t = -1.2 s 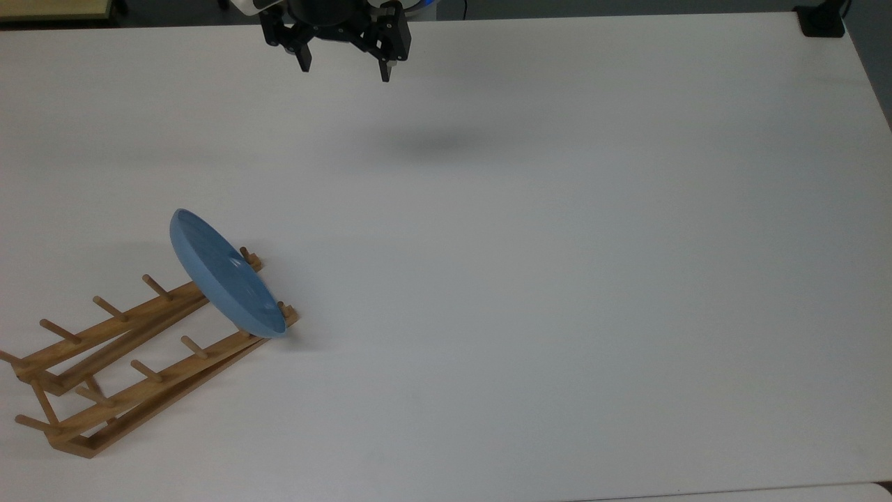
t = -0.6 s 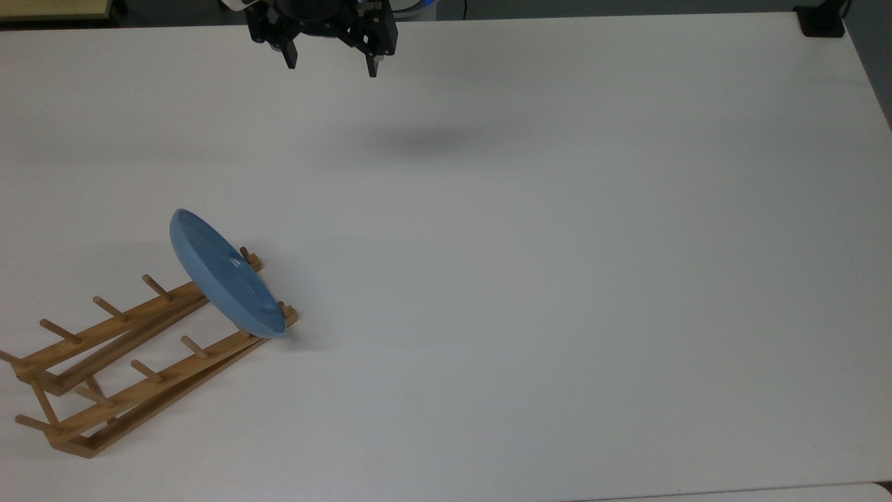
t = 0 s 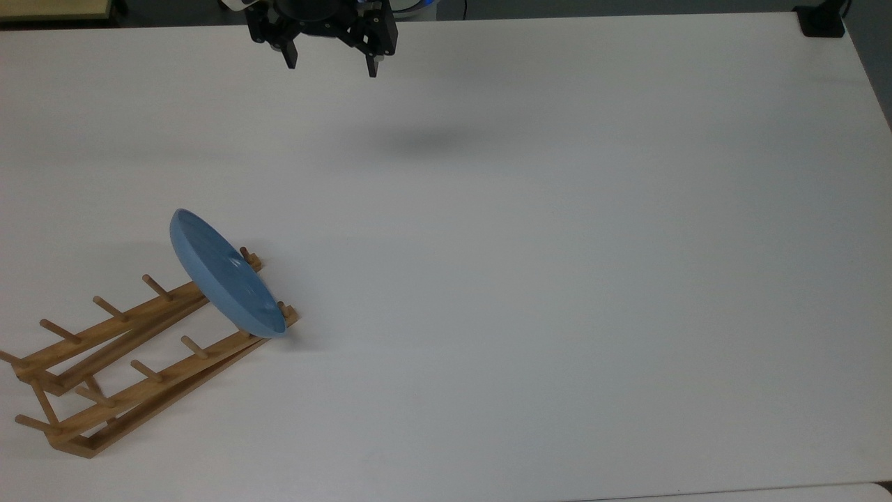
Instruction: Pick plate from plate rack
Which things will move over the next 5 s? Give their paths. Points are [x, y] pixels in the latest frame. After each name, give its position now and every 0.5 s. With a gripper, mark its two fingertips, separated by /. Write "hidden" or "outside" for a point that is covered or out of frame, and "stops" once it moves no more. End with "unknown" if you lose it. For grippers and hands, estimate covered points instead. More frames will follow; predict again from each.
blue plate: [227, 273] [227, 273] [227, 273] [227, 273] [227, 273] [229, 275] [233, 289] [232, 298] [218, 284] [325, 246] [413, 194]
wooden plate rack: [151, 354] [151, 354] [151, 354] [151, 354] [151, 354] [151, 354] [153, 363] [155, 371] stops
gripper: [297, 64]/[371, 71] [295, 65]/[370, 73] [253, 85]/[333, 97] [204, 153]/[283, 169] [183, 234]/[239, 244] [164, 246]/[210, 254] [179, 263]/[188, 265] [176, 263]/[182, 264] [140, 242]/[148, 243] [212, 210]/[219, 211] [392, 162]/[398, 162]

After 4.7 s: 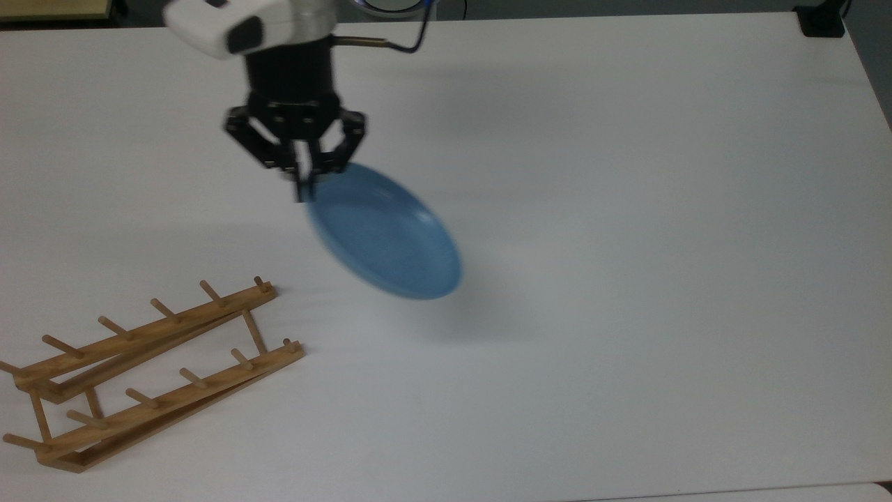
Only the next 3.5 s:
blue plate: [383, 230] [430, 174] [434, 140] [406, 152] [403, 139] stops
gripper: [305, 197]/[311, 197] [402, 151]/[407, 150] [378, 147]/[382, 146] [332, 154]/[364, 145] [312, 154]/[369, 141] [329, 126]/[394, 120] [320, 82]/[391, 81] unknown

